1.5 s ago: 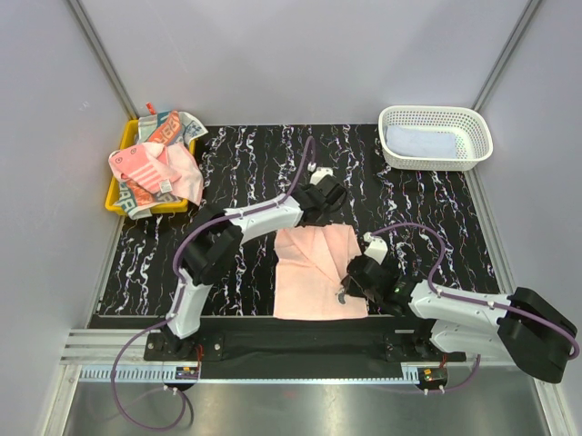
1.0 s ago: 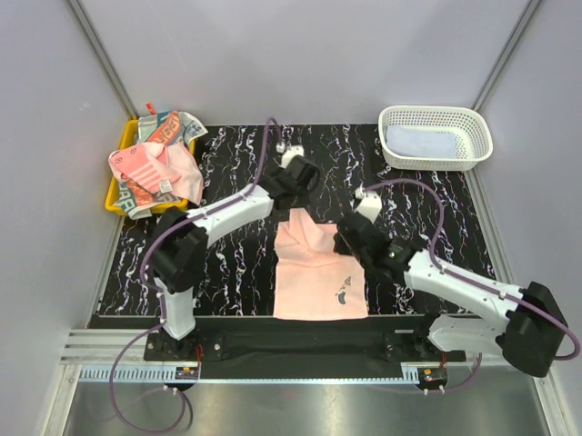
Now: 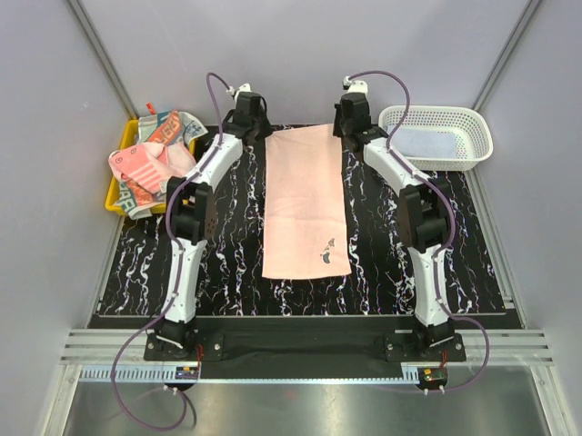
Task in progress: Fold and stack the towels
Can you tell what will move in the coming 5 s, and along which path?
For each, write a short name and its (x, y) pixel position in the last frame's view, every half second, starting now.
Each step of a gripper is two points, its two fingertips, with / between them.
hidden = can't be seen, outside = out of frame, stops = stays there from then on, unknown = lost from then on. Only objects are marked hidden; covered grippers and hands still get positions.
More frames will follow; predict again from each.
pink towel: (306, 204) (306, 215) (307, 226) (307, 235) (307, 237) (307, 239) (307, 241) (307, 243) (307, 240) (306, 219) (307, 224)
robot's left gripper: (270, 129)/(270, 129) (270, 153)/(270, 153) (273, 202)/(273, 202) (278, 223)/(278, 223) (274, 231)/(274, 231) (273, 234)/(273, 234) (271, 245)/(271, 245) (273, 260)/(273, 260) (268, 199)/(268, 199) (270, 150)/(270, 150) (266, 165)/(266, 165)
robot's right gripper: (340, 123)/(340, 123) (343, 151)/(343, 151) (344, 197)/(344, 197) (342, 226)/(342, 226) (346, 237)/(346, 237) (346, 239)/(346, 239) (347, 248)/(347, 248) (347, 264)/(347, 264) (343, 197)/(343, 197) (349, 150)/(349, 150) (352, 164)/(352, 164)

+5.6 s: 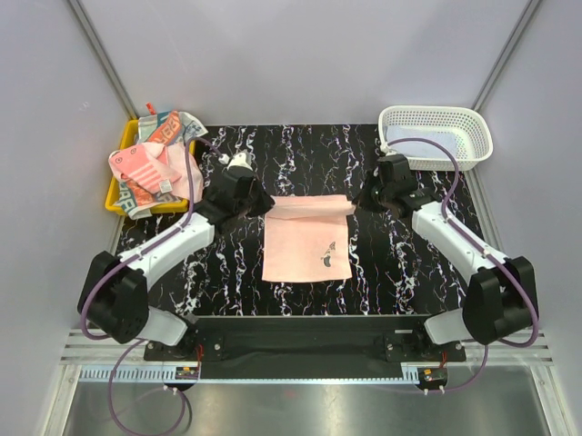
robot's left gripper: (272, 201)/(272, 201) (268, 199)/(268, 199) (268, 229)/(268, 229) (270, 229)/(270, 229) (268, 240)/(268, 240) (270, 256)/(270, 256) (267, 263)/(270, 262) (266, 250)/(272, 249) (259, 260)/(269, 258) (260, 265)/(267, 264) (265, 264)/(265, 264)
robot's right gripper: (355, 201)/(355, 201) (355, 204)/(355, 204) (352, 231)/(352, 231) (352, 234)/(352, 234) (352, 243)/(352, 243) (350, 264)/(350, 264) (348, 263)/(351, 264) (347, 254)/(354, 257) (343, 256)/(350, 258) stops

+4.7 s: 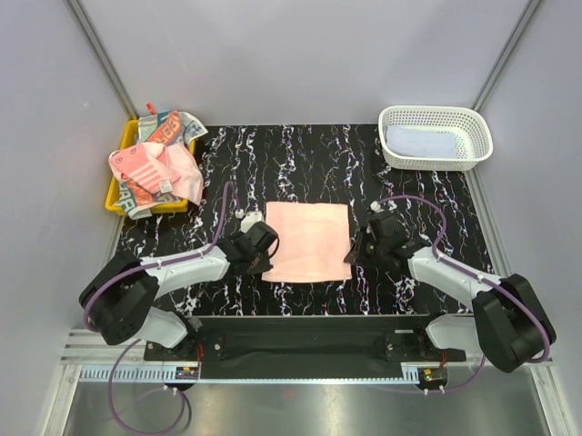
robot's right gripper: (345, 260)/(351, 262) (346, 259)/(352, 261) (347, 263)/(355, 265) (346, 264)/(354, 266) (346, 265)/(354, 267) (346, 266)/(354, 268) (344, 271)/(351, 273) (343, 275)/(351, 277) (341, 278)/(349, 280) (345, 278)/(346, 279) (347, 275)/(348, 275)

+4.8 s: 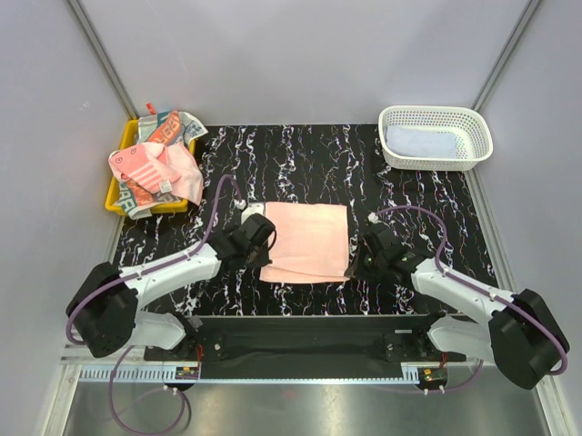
robot's left gripper: (265, 257)/(265, 257) (263, 263)/(263, 263) (267, 275)/(267, 275) (270, 273)/(272, 273) (255, 268)/(269, 268) (247, 215)/(260, 211) (262, 208)/(274, 202) (264, 212)/(274, 206) (255, 212)/(270, 204) (258, 215)/(270, 208) (266, 208)/(268, 206)
robot's right gripper: (346, 274)/(347, 274) (347, 275)/(348, 275) (346, 277)/(353, 278) (333, 222)/(348, 224) (331, 216)/(346, 218) (332, 202)/(347, 205) (334, 198)/(350, 204) (330, 200)/(343, 207) (330, 203)/(343, 210) (331, 204)/(341, 209) (332, 204)/(337, 207)

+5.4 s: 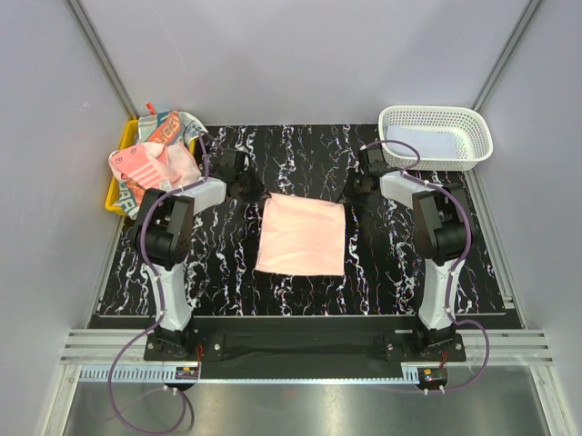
pink towel: (302, 236) (299, 229) (296, 225) (296, 225) (296, 225) (297, 220) (298, 214) (299, 215) stops
robot's left gripper: (269, 196)/(269, 195) (266, 181)/(266, 180) (259, 183)/(268, 179) (256, 194)/(267, 190) (258, 190)/(266, 187) (262, 187)/(263, 187) (262, 177)/(262, 177) (259, 194)/(259, 194) (263, 204)/(263, 204) (265, 172)/(265, 172) (261, 187)/(261, 187)
robot's right gripper: (338, 201)/(341, 202) (344, 181)/(346, 182) (336, 185)/(344, 188) (333, 191)/(341, 194) (334, 191)/(340, 193) (336, 190)/(337, 190) (340, 181)/(340, 181) (335, 198)/(335, 198) (339, 215)/(339, 215) (338, 194)/(338, 194) (336, 197)/(336, 197)

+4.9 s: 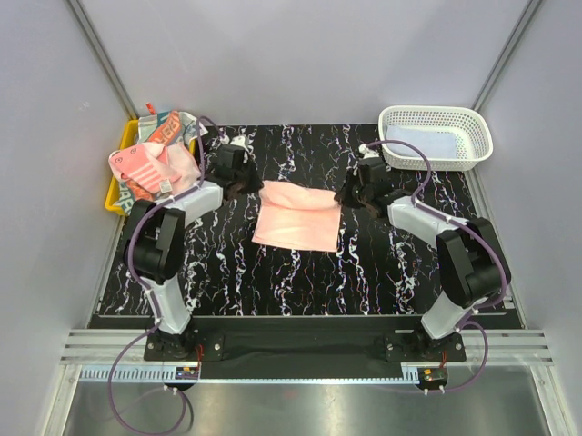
pink towel: (298, 217) (298, 223) (298, 226) (294, 228) (290, 230) stops
robot's left gripper: (262, 185)/(262, 185) (257, 205)/(257, 205) (259, 221)/(259, 221) (256, 229)/(257, 229) (250, 224)/(250, 224) (244, 234)/(249, 232) (249, 221)/(258, 219) (254, 238)/(254, 238) (259, 230)/(262, 230) (303, 235)/(307, 235) (308, 242)/(311, 241)
robot's right gripper: (336, 197)/(336, 197) (341, 218)/(341, 218) (341, 230)/(341, 230) (335, 240)/(337, 241) (337, 235)/(338, 236) (327, 242)/(335, 244) (330, 242)/(330, 242) (330, 255)/(330, 255) (331, 240)/(339, 242) (321, 226)/(340, 232) (320, 228)/(330, 230)

